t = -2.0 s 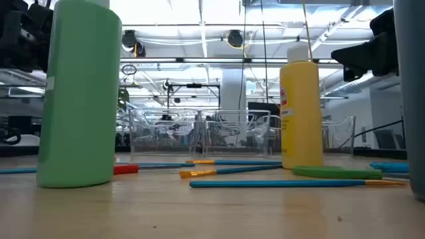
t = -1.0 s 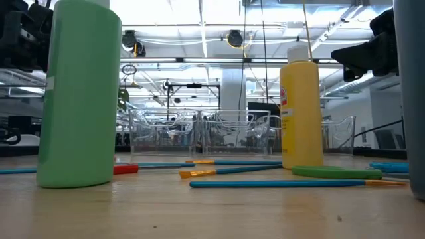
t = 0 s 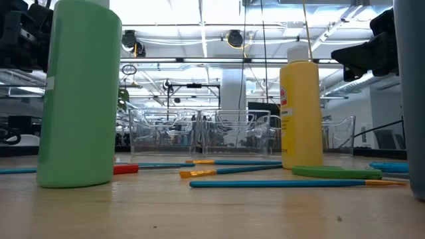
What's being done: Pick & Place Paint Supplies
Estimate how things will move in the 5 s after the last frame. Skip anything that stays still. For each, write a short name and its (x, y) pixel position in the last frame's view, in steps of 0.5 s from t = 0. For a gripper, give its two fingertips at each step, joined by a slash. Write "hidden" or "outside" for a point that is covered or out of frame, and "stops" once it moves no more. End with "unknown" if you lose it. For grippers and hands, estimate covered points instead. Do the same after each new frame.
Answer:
blue scissors: (394, 169) (394, 169) (394, 169) (394, 169) (394, 169) (394, 169) (397, 169) (394, 168) (396, 146) (390, 60) (330, 3)
robot's right gripper: (333, 61)/(333, 61) (333, 61)/(333, 61) (333, 47)/(333, 47) (326, 53)/(326, 53) (321, 55)/(315, 63) (368, 134)/(351, 136) (391, 169)/(374, 167) (391, 175)/(387, 174) (391, 160)/(391, 160) (399, 79)/(399, 79) (317, 2)/(317, 2)

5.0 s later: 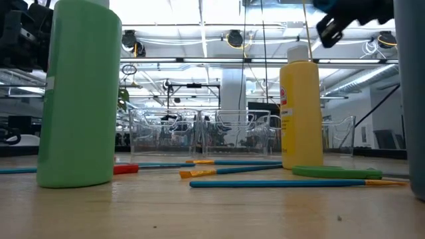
robot's right gripper: (312, 6)/(312, 6) (284, 56)/(284, 56) (296, 116)/(296, 116) (304, 135)/(305, 135) (300, 121)/(303, 121) (274, 61)/(272, 68) (294, 47)/(279, 60) (287, 48)/(275, 58) (288, 35)/(277, 49) (294, 41)/(278, 57) (290, 39)/(275, 54)

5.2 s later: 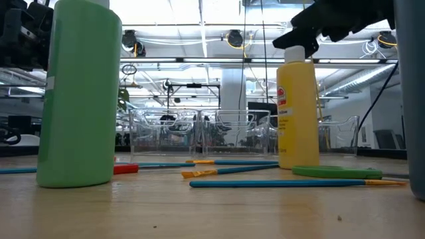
yellow paint bottle: (297, 111) (297, 111) (297, 111) (265, 60) (231, 48) (221, 85) (218, 118) (218, 125) (218, 128) stops
robot's right gripper: (293, 25)/(277, 45) (299, 51)/(280, 67) (297, 61)/(287, 69) (270, 8)/(266, 16) (239, 14)/(240, 19) (222, 71)/(224, 73) (218, 93)/(220, 94) (217, 97)/(221, 98) (215, 77)/(220, 80) (242, 30)/(241, 39) (296, 71)/(280, 81)

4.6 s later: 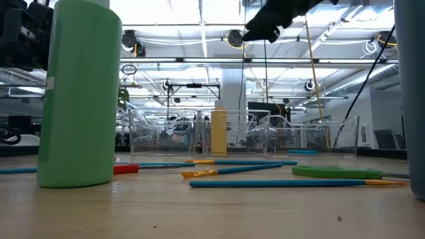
green scissors: (347, 173) (347, 173) (347, 173) (354, 164) (362, 155) (371, 164) (385, 167) (384, 168) (377, 168) (370, 167) (345, 123)
robot's right gripper: (250, 29)/(247, 39) (310, 94)/(292, 99) (325, 130)/(302, 132) (332, 168)/(310, 165) (351, 172)/(332, 165) (376, 156)/(363, 149) (391, 154)/(385, 158) (363, 145)/(353, 146) (369, 173)/(356, 168) (372, 170)/(371, 170) (354, 128)/(354, 128)

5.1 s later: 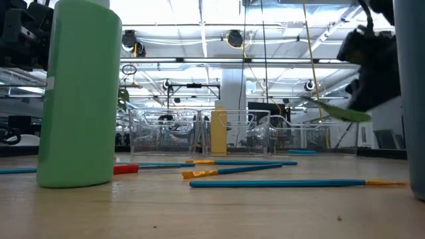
green scissors: (339, 112) (297, 80) (304, 105) (311, 129) (310, 138) (309, 146) (308, 151) stops
robot's right gripper: (342, 116)/(342, 116) (311, 83)/(311, 83) (317, 114)/(317, 114) (313, 126)/(316, 126) (296, 84)/(299, 87) (351, 6)/(336, 20) outside outside outside outside outside

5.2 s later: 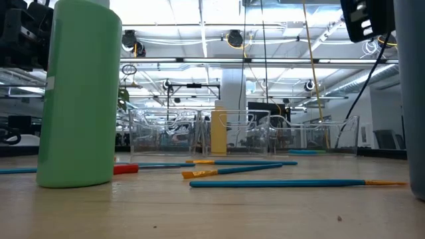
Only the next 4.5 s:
dark gray paint bottle: (416, 96) (404, 95) (417, 81) (414, 61) (284, 37) (242, 45) (230, 61) (225, 72) (230, 80) (239, 110)
clear plastic bin: (236, 133) (236, 133) (236, 133) (236, 133) (236, 133) (236, 129) (235, 124) (237, 133) stops
robot's right gripper: outside outside/(353, 23) outside outside outside (233, 43)/(234, 48) (238, 49)/(239, 53) (235, 43)/(236, 48) (234, 54)/(236, 58) (238, 86)/(241, 87)

